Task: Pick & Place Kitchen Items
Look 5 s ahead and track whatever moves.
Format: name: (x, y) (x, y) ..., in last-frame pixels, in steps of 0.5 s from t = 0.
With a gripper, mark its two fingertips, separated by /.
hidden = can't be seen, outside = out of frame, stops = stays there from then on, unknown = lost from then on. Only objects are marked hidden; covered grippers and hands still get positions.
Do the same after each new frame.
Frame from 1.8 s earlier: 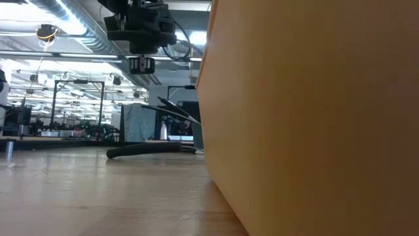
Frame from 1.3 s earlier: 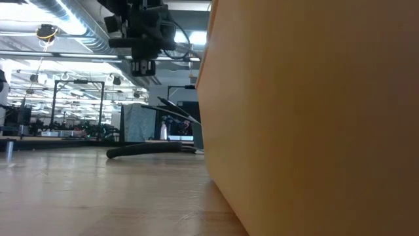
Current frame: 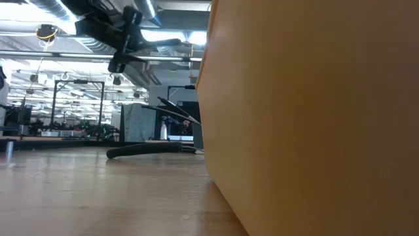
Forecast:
black-handled utensil: (158, 43) (190, 58) (202, 28) (207, 21) (206, 22) (206, 22) (204, 27) (203, 33) (204, 38) (204, 37) (203, 40)
robot's left gripper: (148, 61)/(153, 46) (158, 62)/(164, 48) (188, 46)/(191, 31) (182, 37)/(183, 23) (190, 26)/(190, 10) (196, 23)/(195, 7) (197, 30)/(198, 13) (198, 36)/(200, 20) (204, 40)/(206, 24) (205, 38)/(206, 33) (206, 37)/(207, 32)
robot's right gripper: (233, 35)/(233, 35) (259, 50)/(259, 50) (269, 40)/(269, 40) (274, 31)/(274, 31) (273, 38)/(273, 38) (273, 37)/(273, 37) (272, 40)/(272, 40) (272, 44)/(272, 44) (272, 45)/(272, 45) (272, 45)/(272, 45) (272, 32)/(272, 42)

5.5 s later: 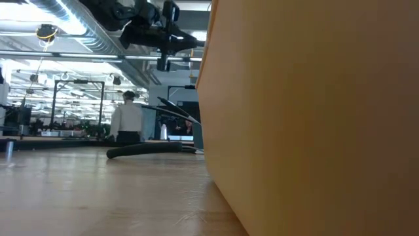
black-handled utensil: (202, 44) (186, 68) (196, 60) (195, 90) (196, 100) (198, 109) (196, 113) (194, 114) (191, 115) stops
robot's left gripper: (195, 47)/(196, 43) (183, 67)/(185, 63) (199, 60)/(199, 56) (189, 85)/(190, 82) (192, 98)/(194, 95) (200, 104)/(202, 101) (196, 108)/(199, 103) (189, 111)/(194, 104) (183, 113)/(190, 104) (173, 116)/(181, 108) (173, 115)/(181, 107)

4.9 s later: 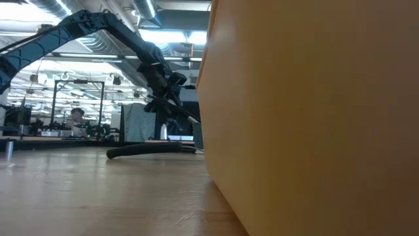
robot's left gripper: (173, 116)/(181, 108) (176, 105)/(183, 98) (184, 91)/(190, 82) (191, 56)/(195, 44) (191, 22)/(194, 6) outside outside outside outside outside (175, 9)/outside
robot's right gripper: (276, 13)/(273, 39) (276, 14)/(273, 39) (276, 14)/(273, 40) (279, 7)/(277, 36) (284, 8)/(286, 42) (275, 38)/(286, 71) (249, 36)/(267, 70) (261, 54)/(285, 85) (281, 77)/(296, 103) (298, 90)/(295, 89) (306, 122)/(297, 119)

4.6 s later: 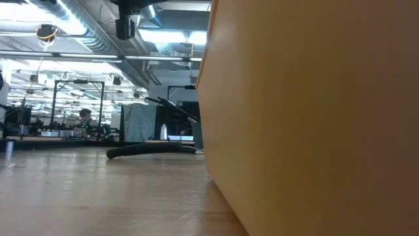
robot's left gripper: outside (175, 10)/outside (175, 11)/(176, 0) (175, 14)/(177, 3) (175, 16)/(177, 6) (175, 17)/(177, 7) (175, 16)/(177, 5) (151, 71)/(156, 63) (162, 69)/(167, 60) stops
robot's right gripper: (303, 99)/(300, 97) (308, 128)/(297, 126) (307, 150)/(295, 145) (309, 158)/(300, 153) (303, 159)/(301, 157) (274, 146)/(274, 146) (259, 135)/(259, 136) (260, 136)/(260, 136) (271, 145)/(271, 145) (268, 149)/(271, 151) (267, 159)/(269, 159)

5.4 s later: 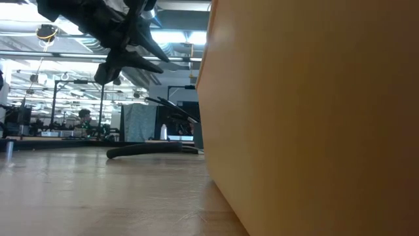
robot's left gripper: (163, 72)/(168, 63) (165, 69)/(169, 60) (165, 83)/(167, 76) (163, 87)/(165, 81) (166, 84)/(168, 77) (166, 84)/(168, 77) (187, 78)/(189, 72) (196, 128)/(198, 123) (231, 148)/(239, 145) (230, 146)/(236, 150) (230, 146)/(236, 150)
robot's right gripper: (269, 161)/(269, 161) (263, 145)/(264, 146) (258, 134)/(258, 134) (260, 150)/(260, 150) (261, 153)/(261, 153) (259, 149)/(264, 154) (271, 155)/(274, 159) (271, 160)/(273, 162) (272, 161)/(272, 161) (272, 160)/(272, 161) (267, 154)/(267, 154)

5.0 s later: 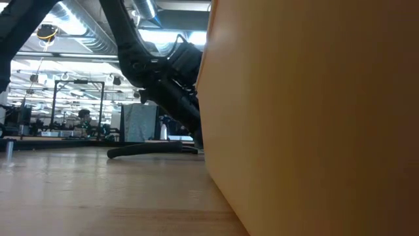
teal utensil: hidden hidden hidden hidden (217, 147) (212, 152) (208, 152) (208, 136) (205, 119) hidden hidden
robot's left gripper: (230, 146)/(236, 150) (232, 149)/(237, 150) (232, 166)/(236, 166) (228, 170)/(229, 169) (221, 157)/(221, 157) (211, 148)/(212, 147) (205, 155)/(205, 155) (208, 131)/(208, 130) (204, 117)/(204, 117) (181, 101)/(181, 97) (176, 29)/(176, 19)
robot's right gripper: (267, 154)/(267, 154) (267, 154)/(267, 154) (267, 155)/(267, 155) (268, 155)/(268, 155) (253, 125)/(254, 126) (247, 112)/(247, 118) (259, 127)/(257, 131) (254, 126)/(250, 130) (252, 128)/(250, 130) (266, 114)/(266, 114) (301, 25)/(300, 27)

